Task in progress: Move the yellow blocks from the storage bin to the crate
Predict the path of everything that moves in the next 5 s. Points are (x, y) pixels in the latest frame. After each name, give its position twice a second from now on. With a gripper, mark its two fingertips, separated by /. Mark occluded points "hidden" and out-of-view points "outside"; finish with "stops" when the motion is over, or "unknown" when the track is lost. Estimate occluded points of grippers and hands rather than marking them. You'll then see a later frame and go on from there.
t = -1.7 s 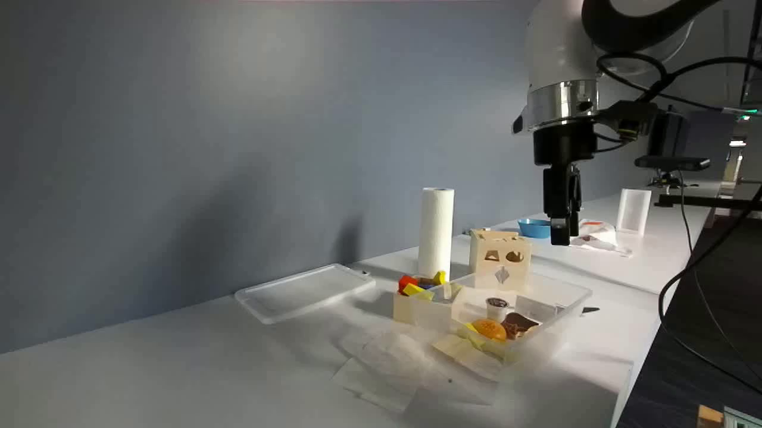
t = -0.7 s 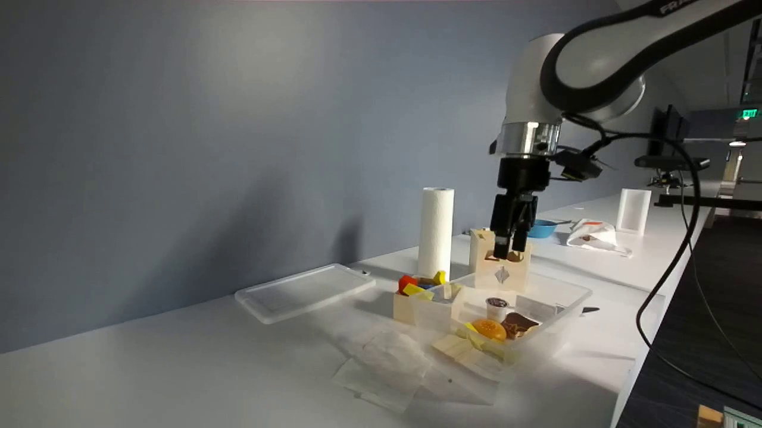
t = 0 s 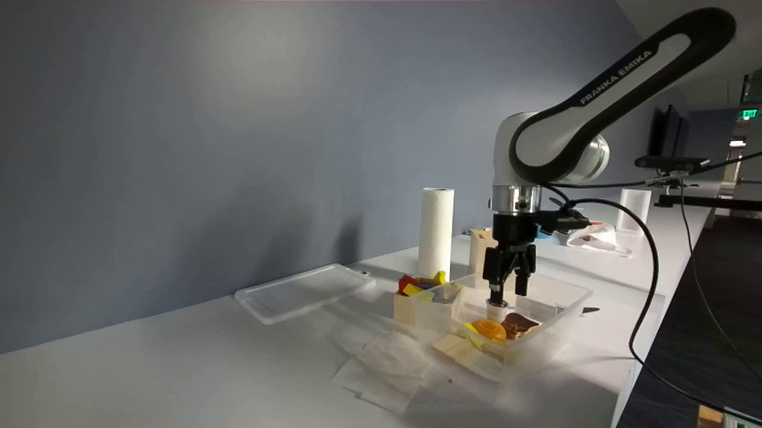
yellow block: (495, 348) (495, 348) (495, 348) (494, 348) (493, 348) (494, 340) (496, 329) (489, 312) (467, 282) (443, 250) (423, 228)
gripper: (521, 295)/(498, 303) (526, 305)/(501, 315) (522, 323)/(501, 340) (515, 333)/(497, 348) (507, 343)/(494, 355) (498, 350)/(491, 357) (493, 344)/(488, 354) (480, 299)/(479, 312) (472, 289)/(471, 301) (432, 243)/(433, 254) (412, 219)/(412, 230)

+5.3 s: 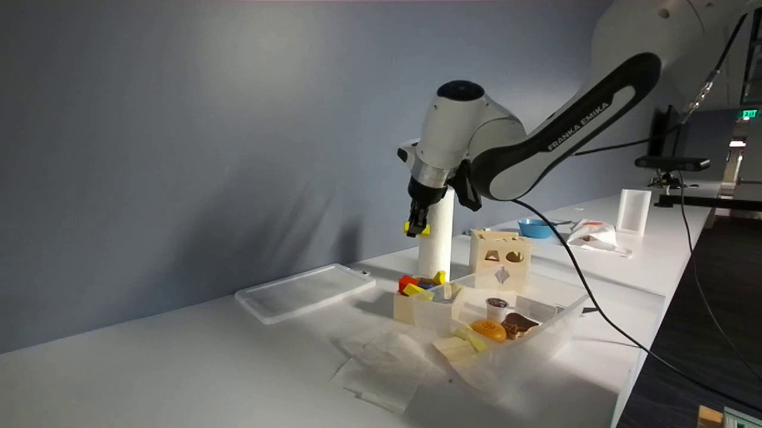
yellow block: (417, 228) (417, 245) (417, 261) (420, 274) (414, 282) stops
gripper: (411, 225)/(410, 234) (414, 245)/(413, 255) (413, 258)/(411, 267) (418, 270)/(415, 278) (416, 270)/(411, 284) (409, 244)/(403, 271) (465, 222)/(455, 252) (481, 229)/(466, 256) (482, 254)/(458, 272) (493, 280)/(465, 294) (491, 302)/(464, 315)

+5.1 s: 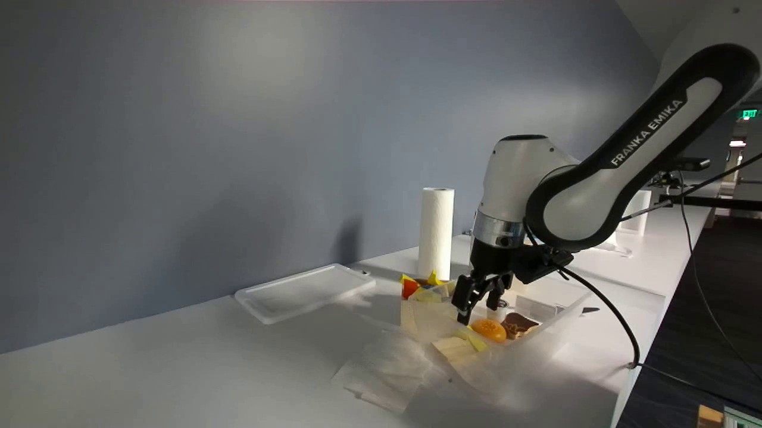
yellow block: (469, 338) (469, 338) (469, 338) (470, 337) (463, 335) (454, 304) (448, 266) (446, 264) (433, 252) (419, 241) (414, 244)
gripper: (490, 308)/(463, 322) (481, 314)/(457, 328) (473, 316)/(455, 328) (469, 323)/(455, 332) (455, 329)/(446, 335) (447, 291)/(438, 299) (438, 251)/(430, 260) (437, 248)/(430, 256) (416, 222)/(409, 230) (404, 219)/(398, 226) (409, 230)/(403, 237)

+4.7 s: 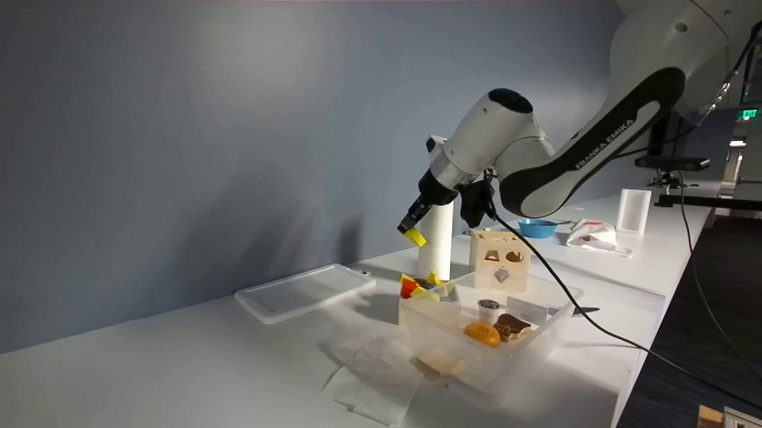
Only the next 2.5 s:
yellow block: (413, 235) (416, 251) (418, 266) (420, 274) stops
gripper: (406, 223)/(400, 231) (409, 240)/(404, 247) (410, 256)/(405, 264) (411, 264)/(404, 274) (409, 254)/(395, 274) (401, 233)/(380, 253)

